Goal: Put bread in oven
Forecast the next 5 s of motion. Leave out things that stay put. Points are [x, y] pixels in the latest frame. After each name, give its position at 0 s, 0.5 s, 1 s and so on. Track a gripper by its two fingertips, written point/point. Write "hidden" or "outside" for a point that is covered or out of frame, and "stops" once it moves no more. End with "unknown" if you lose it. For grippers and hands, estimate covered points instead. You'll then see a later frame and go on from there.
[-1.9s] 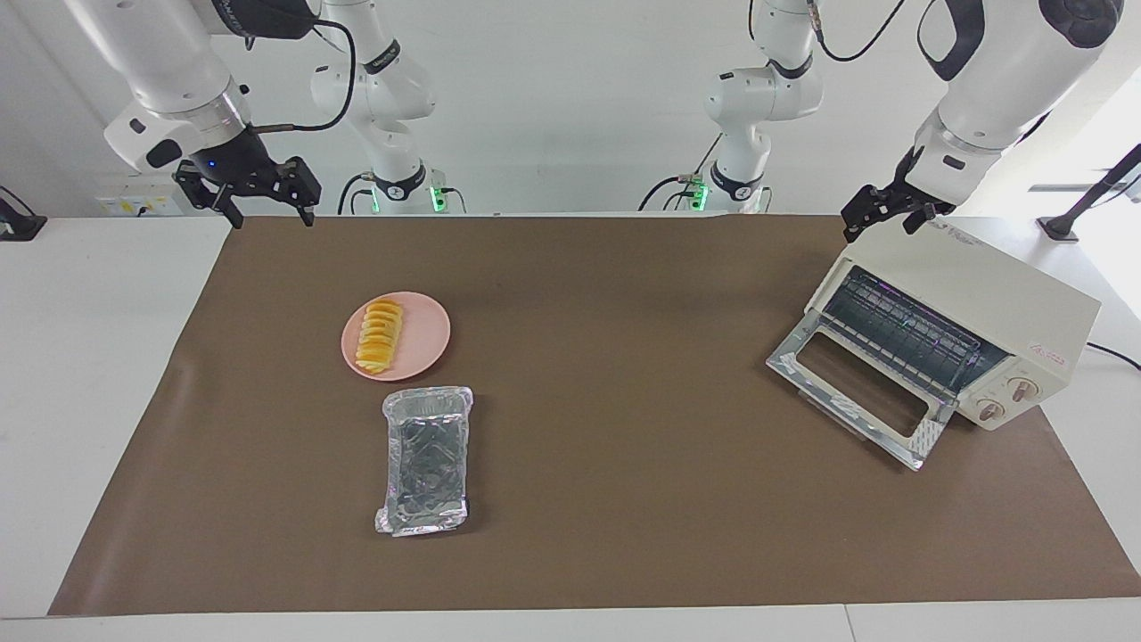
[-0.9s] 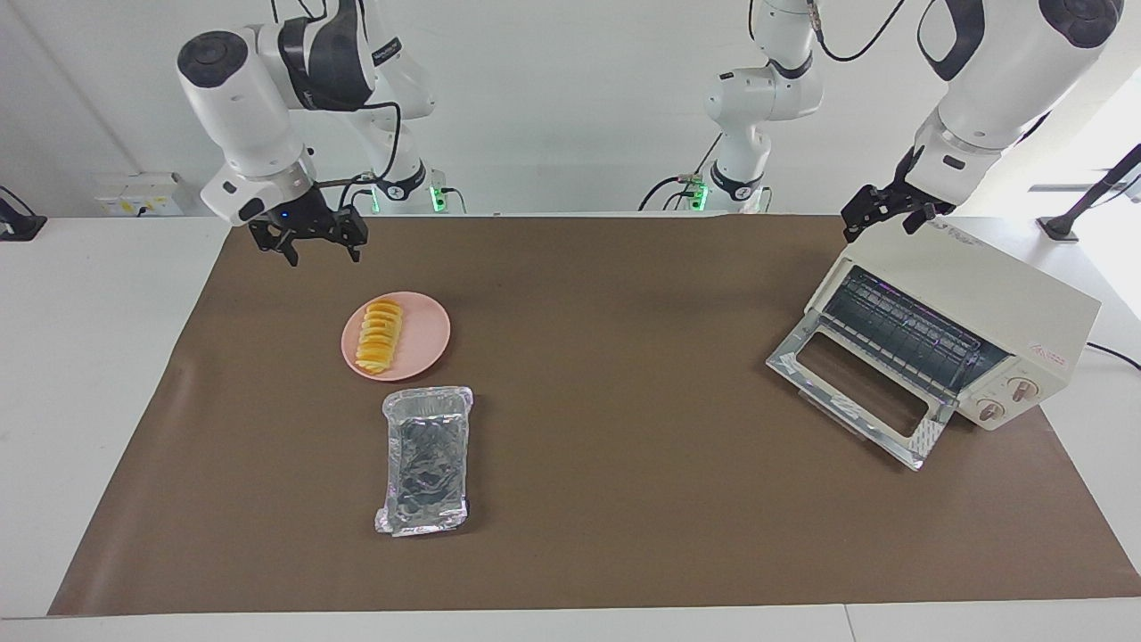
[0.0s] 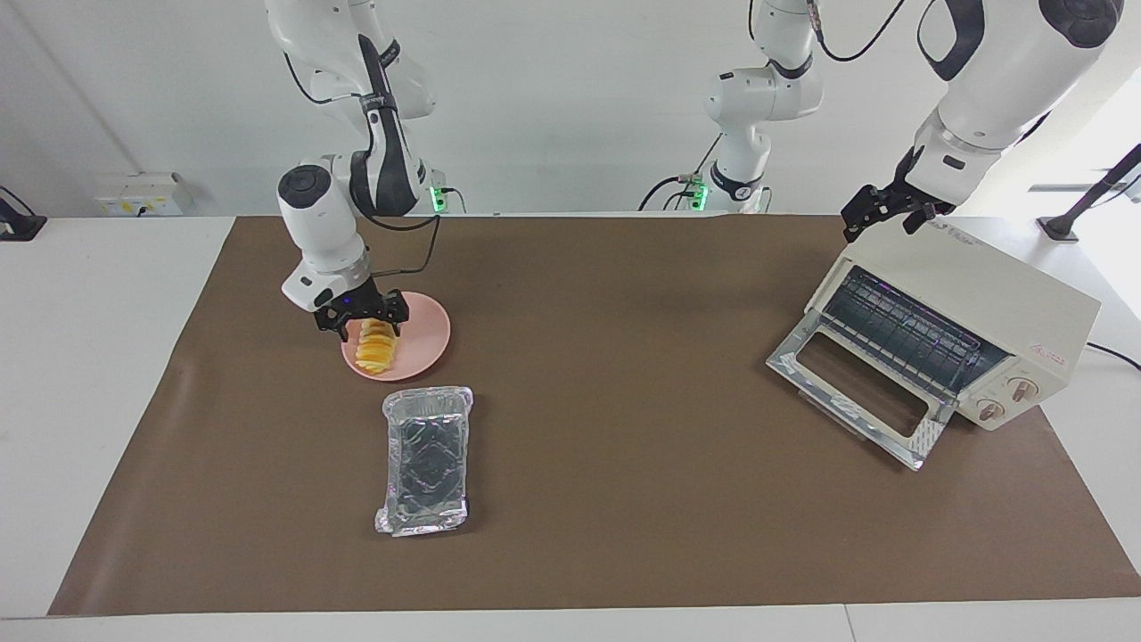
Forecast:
yellow ridged bread: [378, 335] [378, 335] [380, 337] [364, 337] [370, 368] [399, 425] [420, 456] [424, 462] [424, 462] [416, 465] [421, 446]
foil tray: [426, 460] [426, 460] [426, 460] [426, 460] [426, 460] [426, 460] [425, 458] [423, 455] [423, 455] [416, 456] [422, 437]
robot's right gripper: [346, 337]/[394, 332] [358, 346]/[401, 341] [373, 349]/[385, 348] [361, 339]/[367, 339] [363, 377]/[370, 375] [405, 461]/[411, 460] [418, 481]/[429, 478] [375, 461]/[430, 448] [343, 480]/[401, 466] [360, 484]/[391, 476] [378, 474]/[379, 474]

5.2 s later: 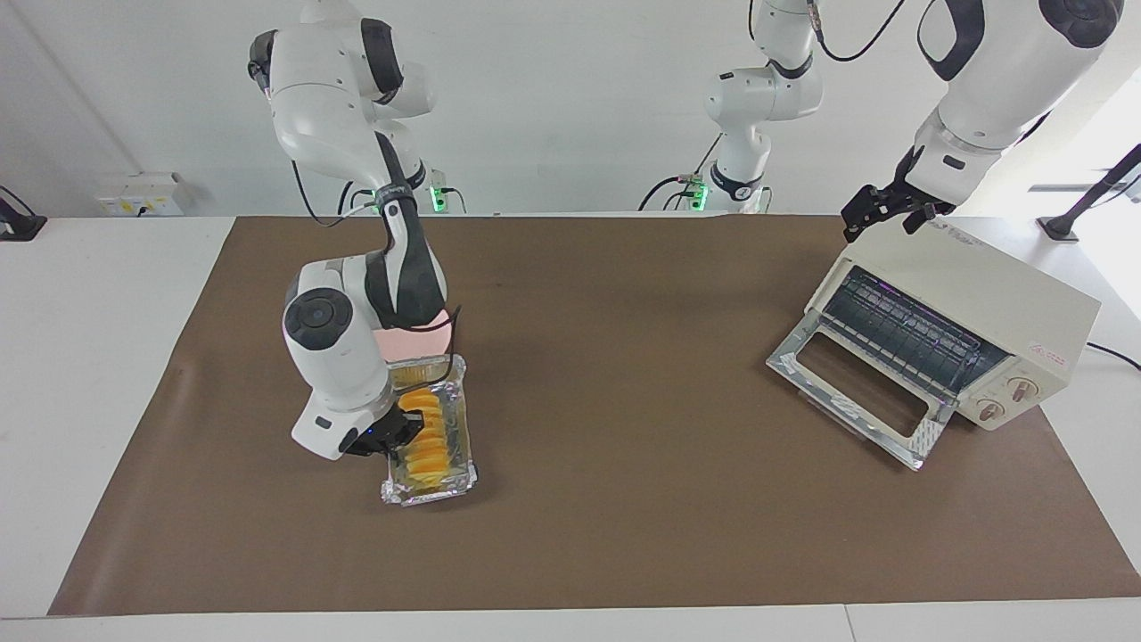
yellow ridged bread: [424, 439] [496, 405] [618, 382] stops
foil tray: [426, 430] [499, 396] [623, 369] stops
robot's left gripper: [852, 238]/[907, 229] [852, 238]/[907, 229] [852, 238]/[907, 229] [852, 238]/[907, 229] [852, 238]/[907, 229] [796, 249]/[855, 244] [630, 319]/[684, 315] [567, 363]/[616, 357] [578, 369]/[600, 366] [583, 371]/[591, 370] [579, 374]/[580, 374]
robot's right gripper: [388, 457]/[389, 457] [530, 398]/[531, 398] [588, 392]/[589, 392] [577, 394]/[594, 392] [490, 357]/[546, 357] [343, 302]/[407, 297] [262, 236]/[328, 231] [248, 215]/[313, 213] stops

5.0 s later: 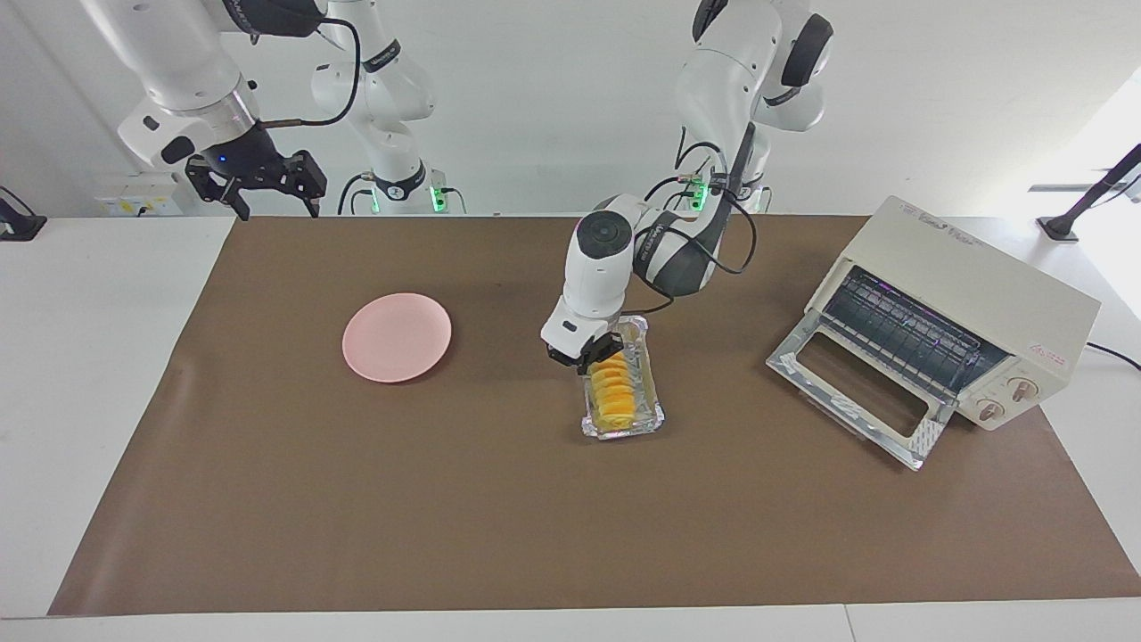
yellow ridged bread: [611, 387] [633, 385] [764, 385] [874, 368] [904, 348] stops
foil tray: [617, 376] [640, 375] [767, 376] [879, 363] [908, 341] stops
robot's left gripper: [579, 374]/[581, 374] [609, 372]/[610, 372] [769, 380]/[769, 380] [851, 374]/[852, 373] [884, 353]/[885, 353] [885, 343]/[886, 343] [888, 350]/[896, 338] [892, 369]/[921, 332] [905, 283]/[950, 259] [862, 224]/[916, 213] [859, 222]/[915, 214]

